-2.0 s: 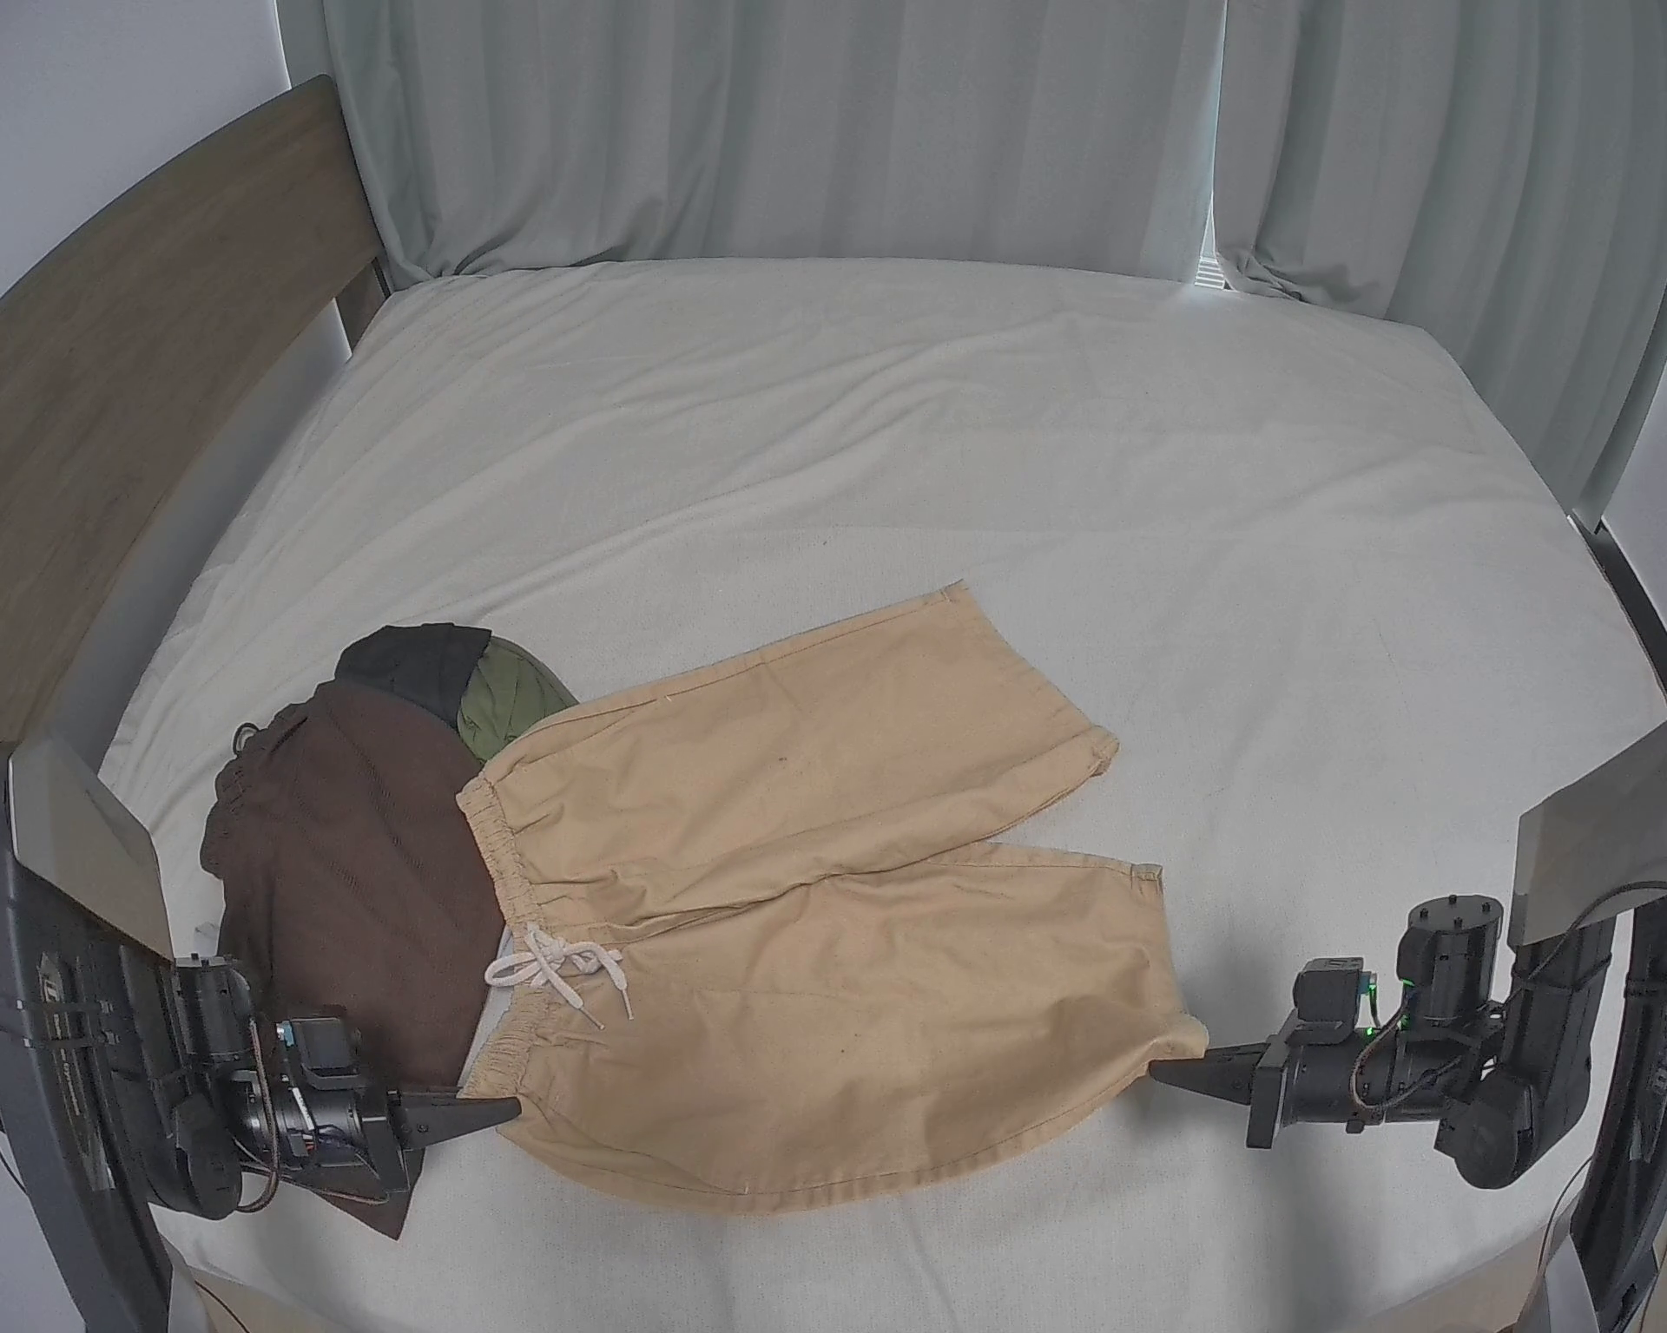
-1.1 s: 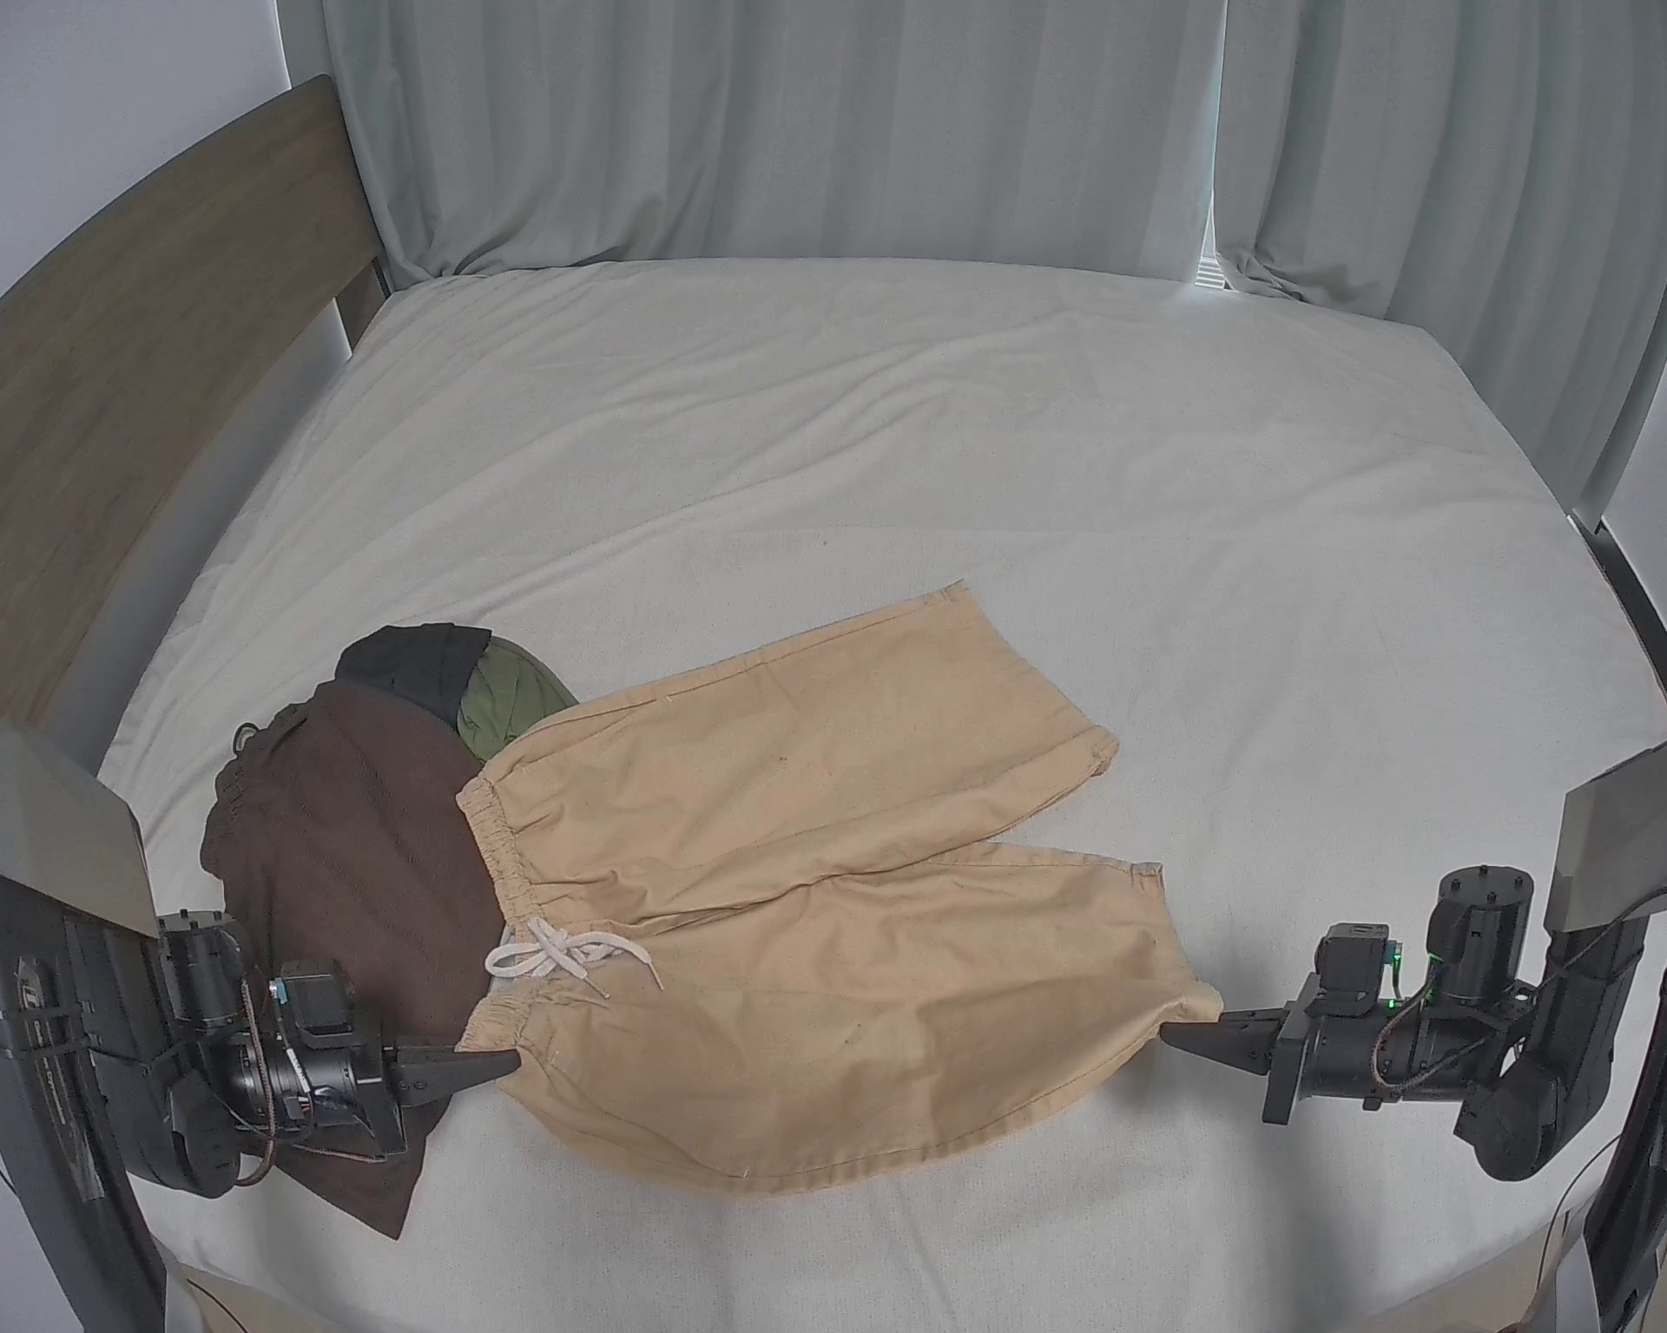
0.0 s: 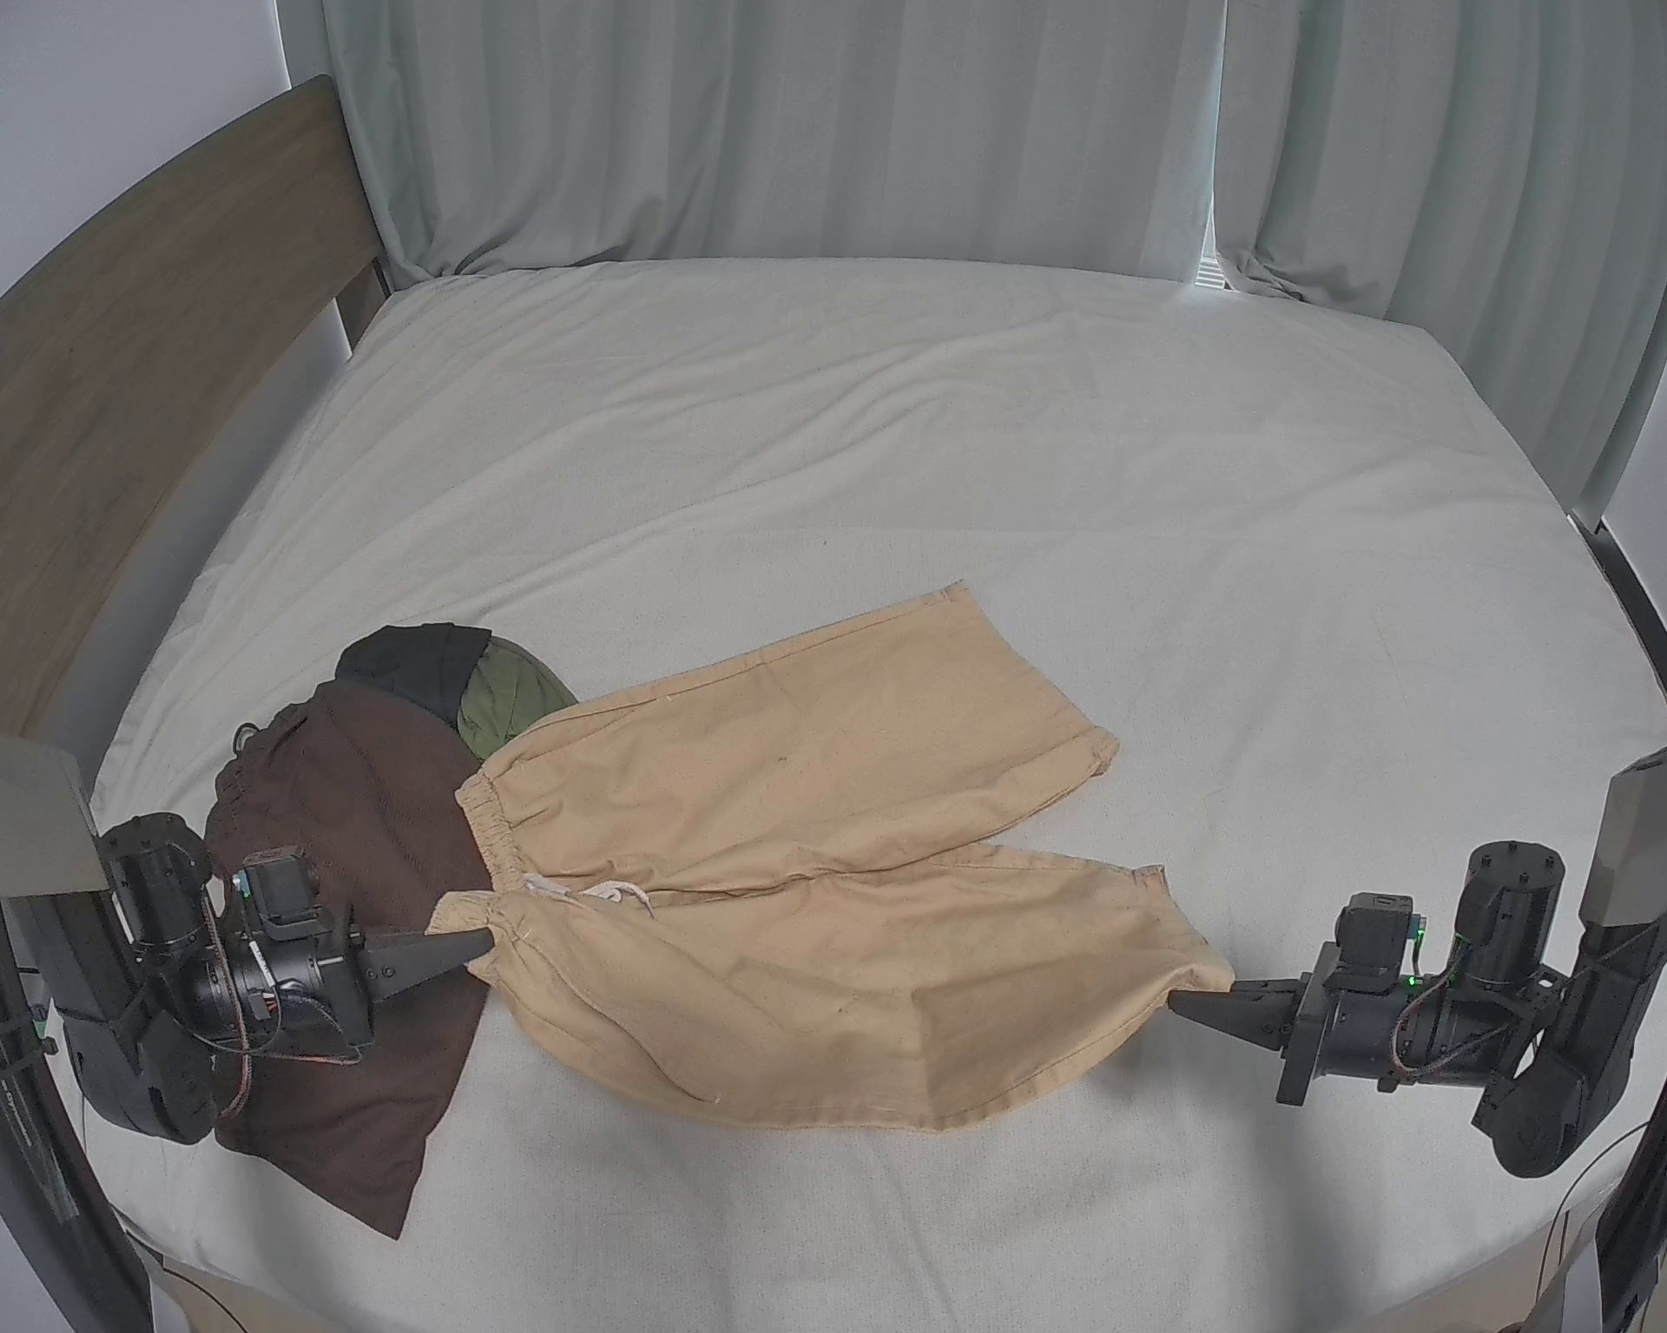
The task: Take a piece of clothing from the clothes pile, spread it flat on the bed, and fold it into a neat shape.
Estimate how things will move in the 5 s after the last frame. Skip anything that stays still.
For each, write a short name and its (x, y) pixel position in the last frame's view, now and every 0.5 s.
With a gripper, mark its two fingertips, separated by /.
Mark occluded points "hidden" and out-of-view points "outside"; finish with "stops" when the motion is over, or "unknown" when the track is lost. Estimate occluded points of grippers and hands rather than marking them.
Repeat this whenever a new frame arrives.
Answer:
tan drawstring shorts: (826, 870) (826, 867) (823, 834) (820, 802) (817, 774) (810, 764) (807, 760) (805, 758) (802, 758) (784, 773) (776, 778)
robot's left gripper: (488, 937)/(489, 941) (488, 923)/(490, 927) (477, 910)/(479, 914) (455, 894)/(457, 898) (447, 888)/(449, 892) (430, 870)/(432, 872) (440, 863)/(442, 865) (451, 840)/(453, 840) (449, 831)/(452, 832) (422, 810)/(456, 802) (405, 790)/(445, 778)
robot's right gripper: (1173, 995)/(1176, 991) (1176, 973)/(1179, 969) (1169, 839)/(1172, 836) (1149, 703)/(1152, 702) (1117, 616)/(1119, 616) (1076, 564)/(1078, 564) (1039, 542)/(1042, 542) (1014, 538)/(1017, 539) (1002, 537)/(1005, 537) (973, 533)/(1020, 540) (974, 584)/(1027, 590)

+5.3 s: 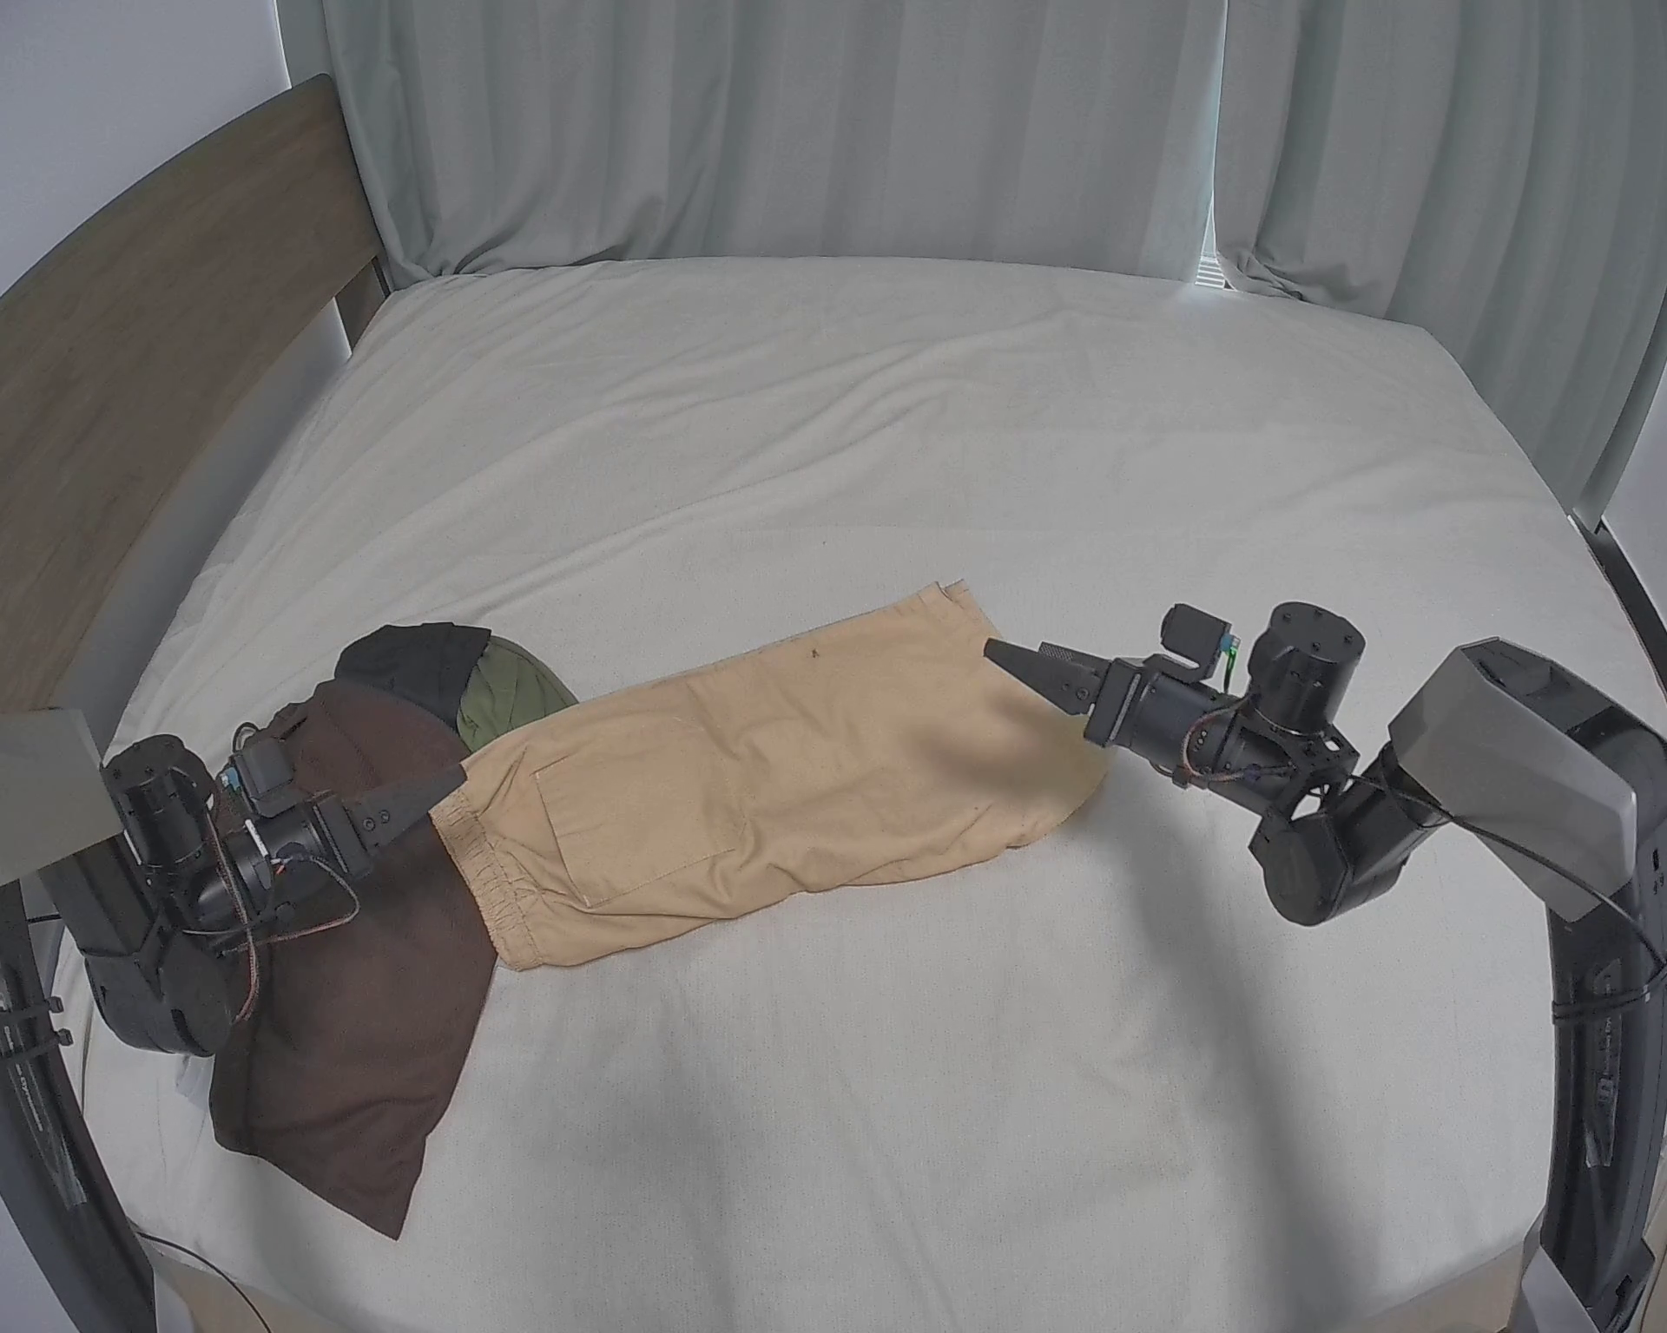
robot's left gripper: (419, 784)/(461, 777) (445, 776)/(500, 799) (440, 752)/(509, 812) stops
robot's right gripper: (992, 644)/(1045, 647) (1047, 720)/(1097, 718) (1032, 744)/(1092, 748) (1004, 779)/(1067, 795) (992, 817)/(1056, 832) (974, 825)/(1033, 852) (941, 818)/(1000, 848) (928, 782)/(985, 817) (914, 793)/(970, 829) (939, 817)/(943, 819) (951, 830)/(954, 832)

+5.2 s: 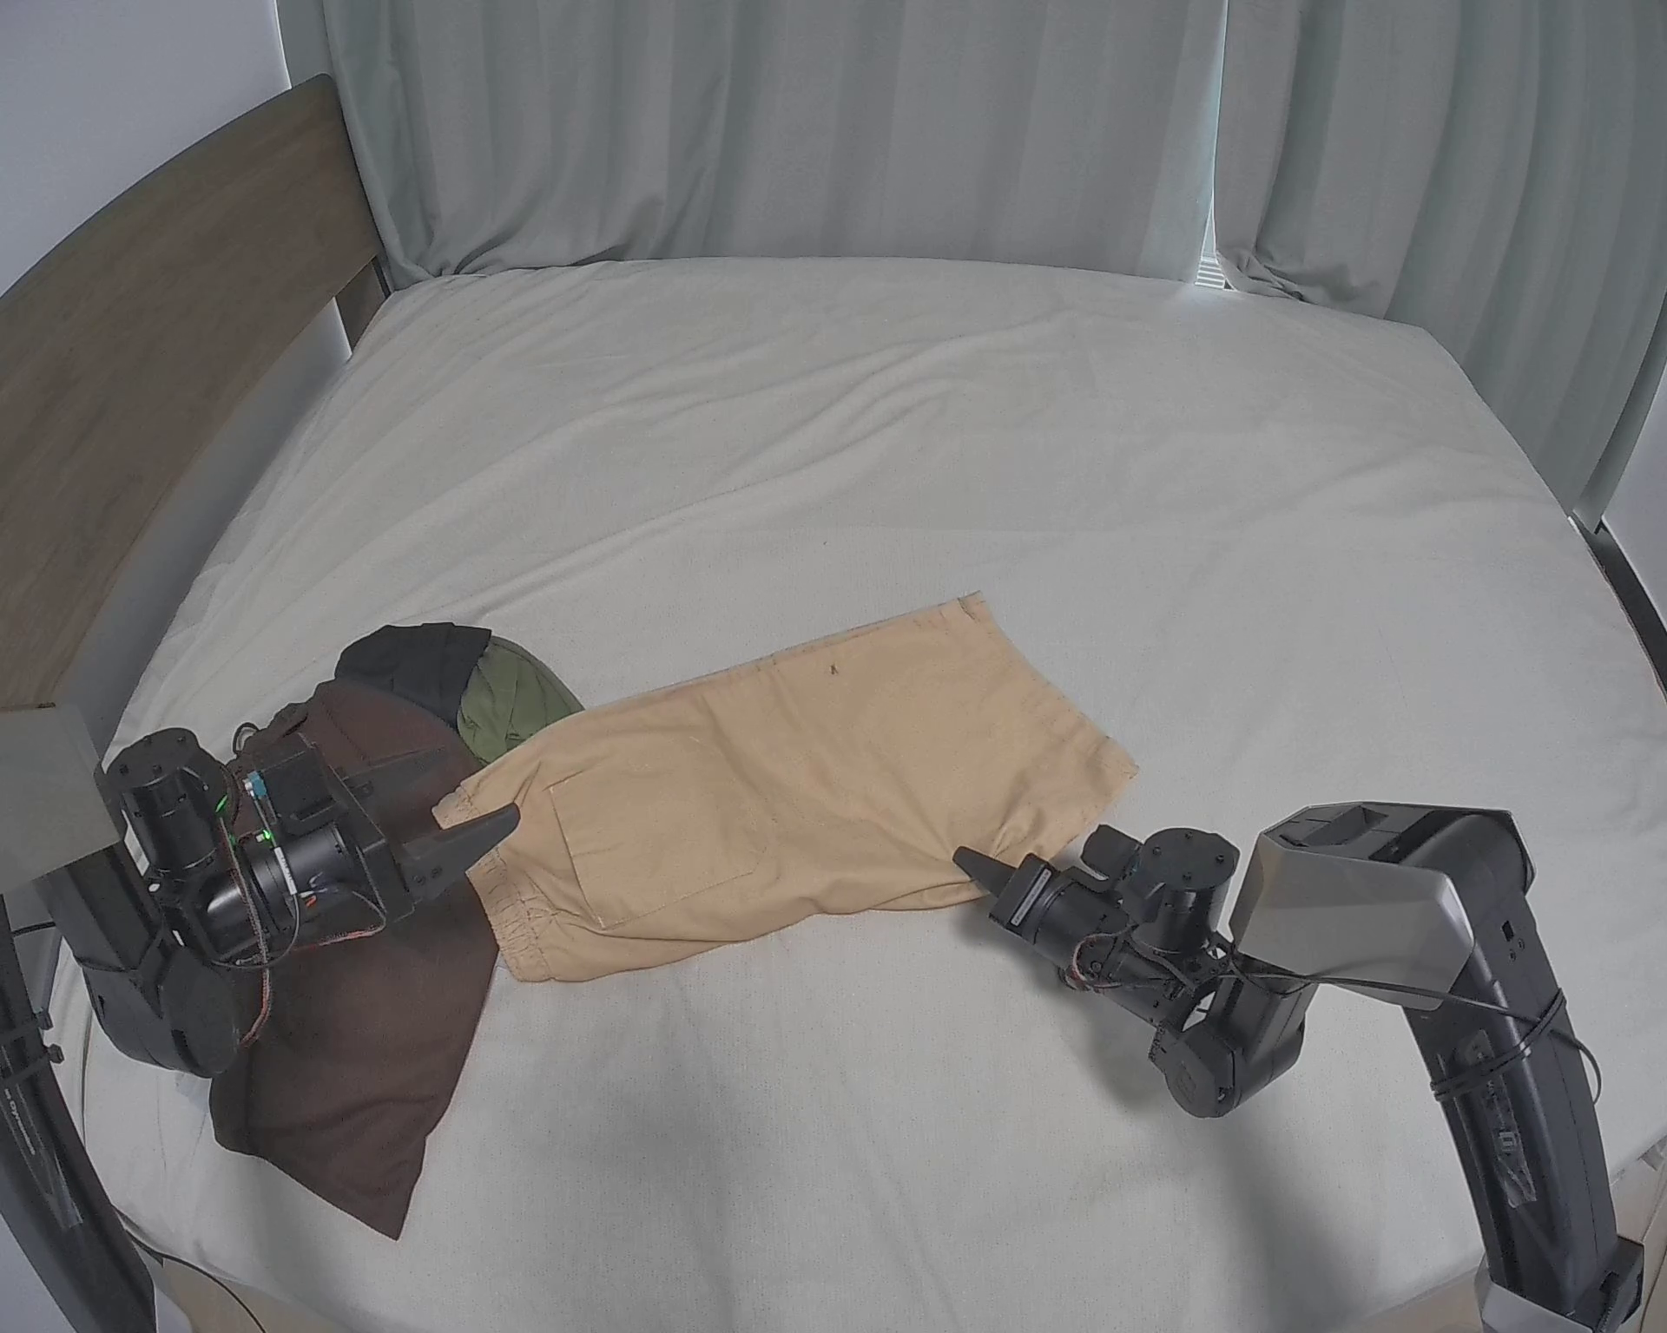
tan drawstring shorts: (792, 797) (829, 836) (863, 877) (883, 903) (893, 916) stops
robot's left gripper: (446, 756)/(513, 814) (445, 749)/(513, 808) (442, 739)/(510, 798) (448, 744)/(516, 803) (457, 753)/(524, 812) (450, 750)/(514, 789) (446, 752)/(509, 787) (458, 759)/(522, 798) (473, 782)/(537, 821) (492, 852)/(555, 883) (508, 903)/(573, 937)
robot's right gripper: (963, 850)/(967, 853) (998, 898)/(1002, 900) (1040, 967)/(1045, 967) (1066, 1017)/(1071, 1017) (1041, 1023)/(1093, 1026) (1001, 1111)/(1094, 1090) (962, 1047)/(1056, 1013) (985, 909)/(1062, 859) (1012, 849)/(1082, 798) (999, 879)/(1073, 826) (998, 888)/(1073, 838)

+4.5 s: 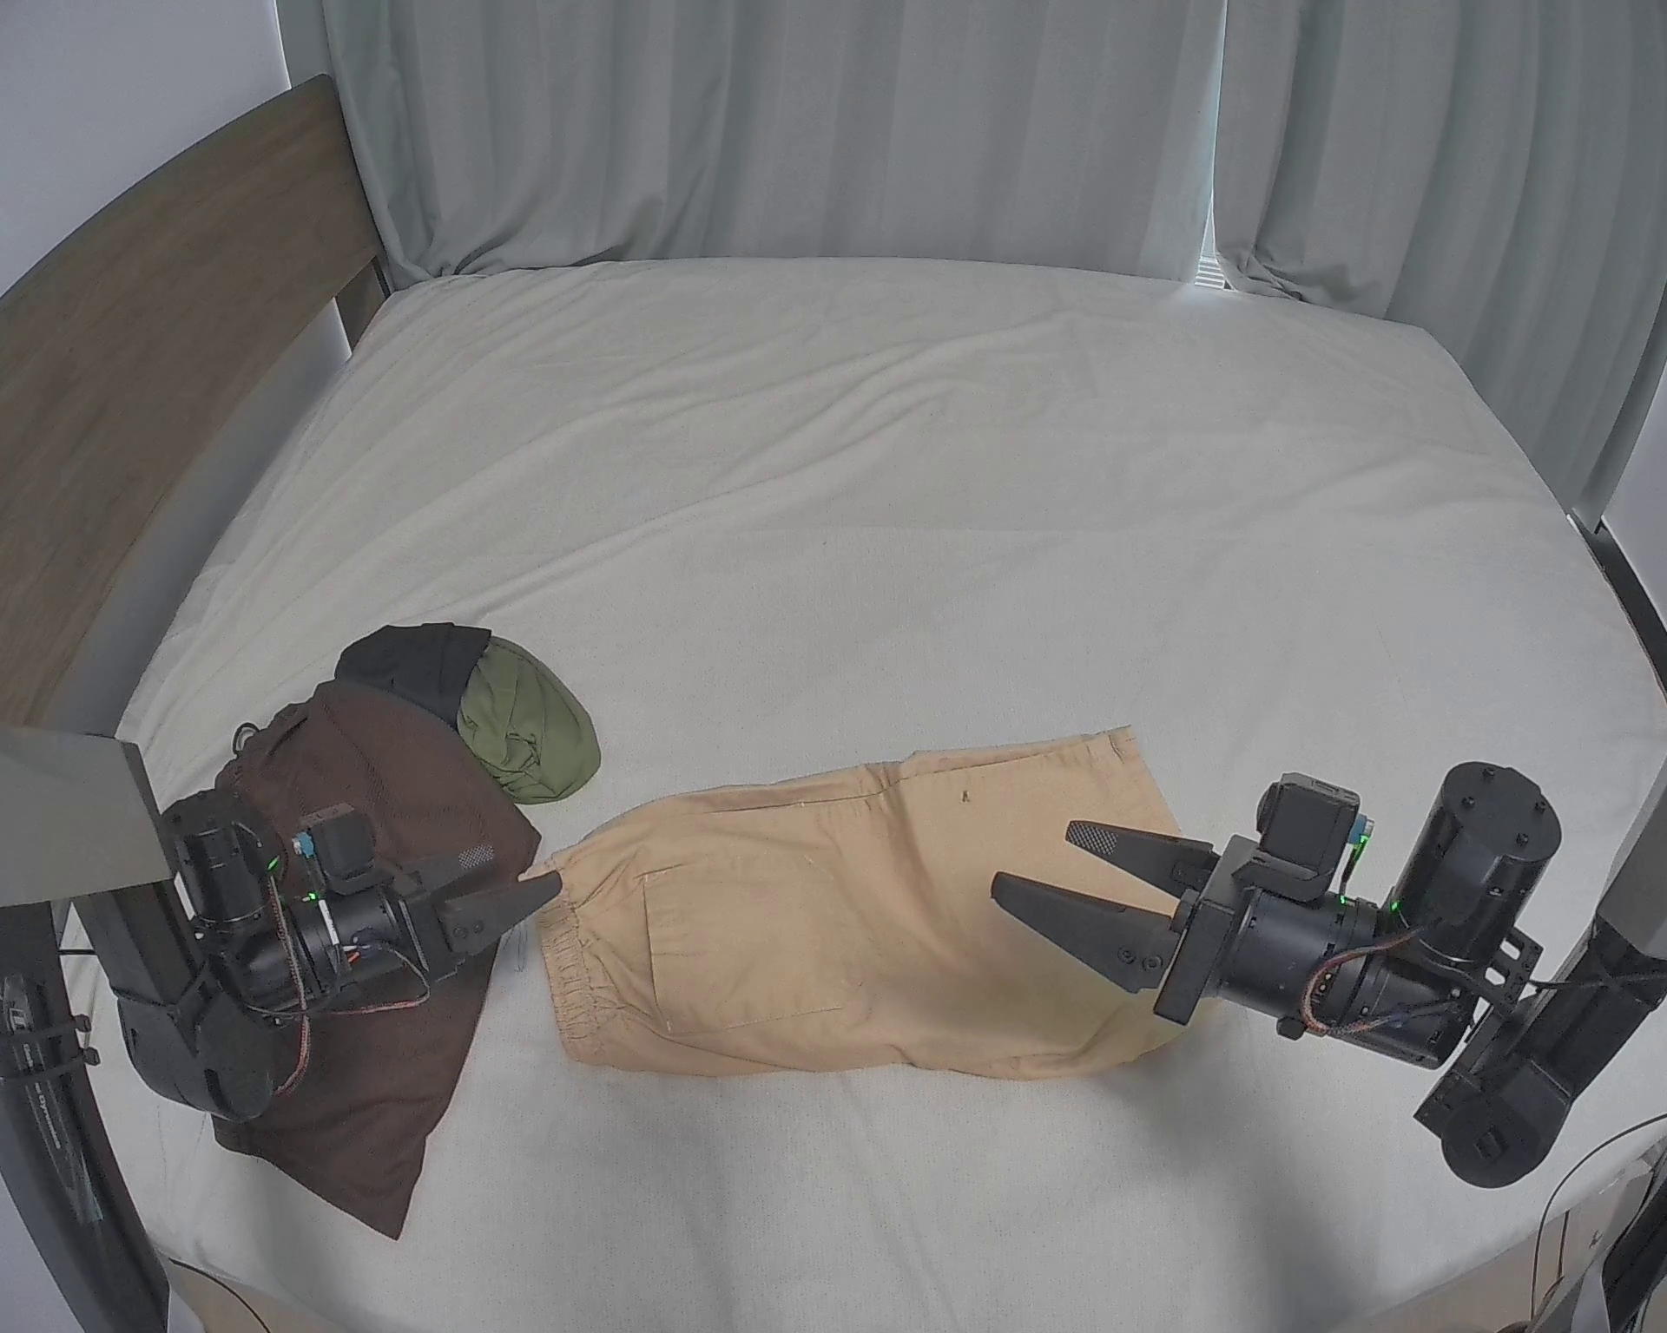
tan drawstring shorts: (893, 916) (893, 916) (893, 916) (893, 916) (893, 916) (893, 917) (892, 918) (891, 919) (885, 922) (873, 927) (844, 935)
robot's left gripper: (492, 852)/(555, 883) (508, 903)/(573, 937) (527, 953)/(590, 982) (566, 992)/(628, 1014) (603, 1017)/(660, 1020) (614, 1002)/(670, 1000) (615, 984)/(678, 978) (633, 975)/(644, 974) (630, 967)/(637, 966) (606, 976)/(612, 975) (579, 971)/(585, 970)
robot's right gripper: (999, 879)/(1073, 826) (998, 888)/(1073, 838) (990, 903)/(1066, 853) (989, 908)/(1065, 859) (983, 925)/(1061, 871) (980, 934)/(1059, 880) (977, 939)/(1056, 884) (978, 940)/(1057, 886) (976, 948)/(1056, 894) (997, 942)/(1075, 895) (1008, 951)/(1087, 907)

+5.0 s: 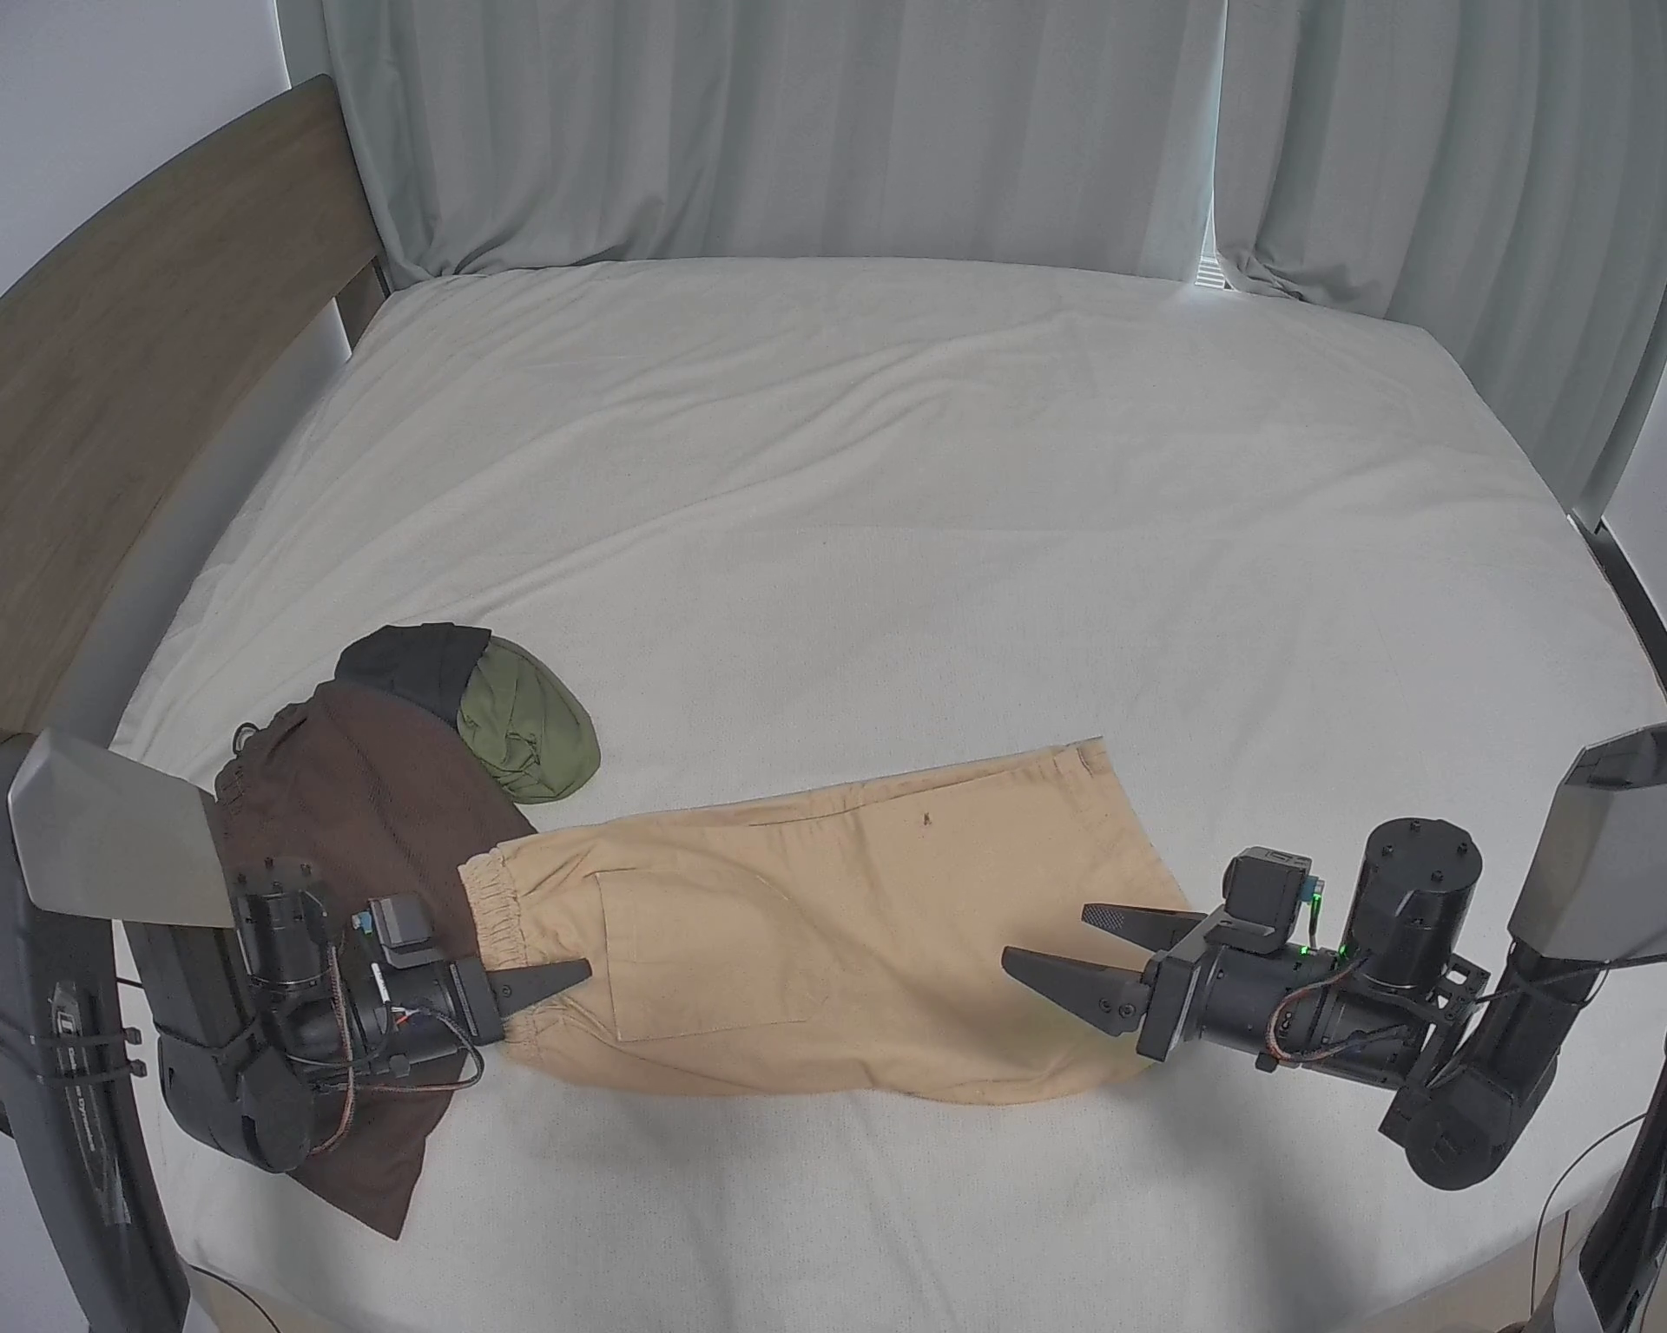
tan drawstring shorts: (844, 935) (807, 948) (768, 960) (729, 972) (721, 987) (743, 987) (766, 985) (788, 982) (804, 980) (826, 977) (852, 979)
robot's left gripper: (579, 971)/(585, 970) (540, 967)/(545, 966) (497, 979)/(502, 978) (441, 970)/(445, 969) (452, 996)/(455, 997) (510, 997)/(514, 999) (562, 995)/(567, 998) (612, 987)/(618, 990) (643, 978)/(649, 982) (692, 974)/(699, 978) (747, 971)/(754, 974)
robot's right gripper: (1008, 951)/(1087, 907) (1003, 955)/(1082, 910) (1001, 956)/(1080, 910) (1000, 956)/(1079, 910) (1001, 956)/(1079, 910) (1000, 953)/(1079, 907) (1001, 952)/(1081, 903) (1002, 954)/(1081, 905) (1004, 950)/(1083, 902) (1019, 921)/(1098, 876) (1037, 876)/(1115, 837)

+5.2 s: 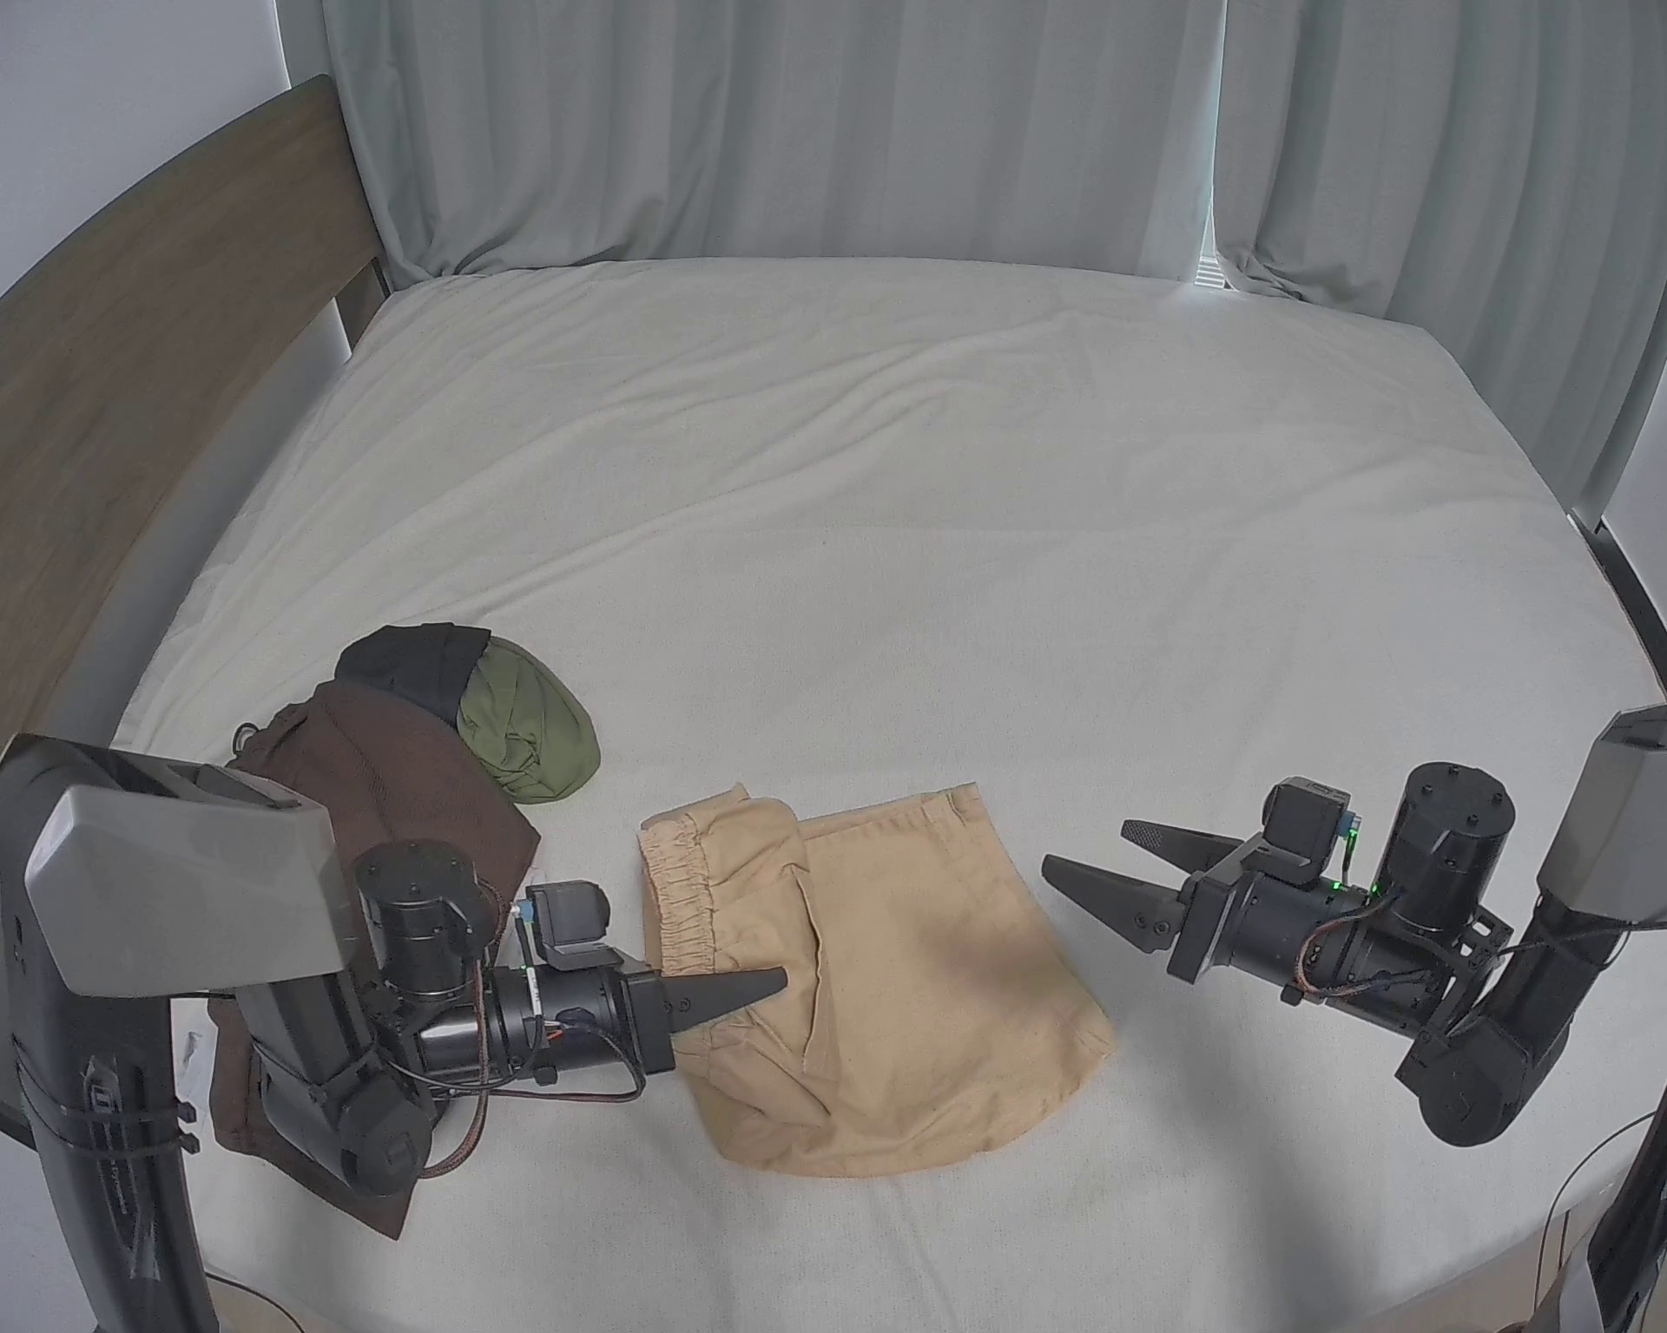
robot's left gripper: (774, 977)/(781, 980) (817, 956)/(824, 957) (861, 962)/(868, 963) (891, 976)/(898, 977) (871, 968)/(932, 978) (861, 956)/(927, 967) (802, 914)/(871, 934) (676, 883)/(747, 930) (532, 848)/(605, 941) (437, 833)/(508, 934) (427, 845)/(497, 952)
robot's right gripper: (1050, 859)/(1127, 823) (1070, 830)/(1147, 800) (1086, 796)/(1162, 770) (1094, 785)/(1169, 761) (1096, 785)/(1171, 761) (1095, 788)/(1170, 764) (1089, 804)/(1164, 779) (1088, 817)/(1163, 790) (1075, 840)/(1151, 809) (1040, 905)/(1118, 870) (1032, 959)/(1111, 928)

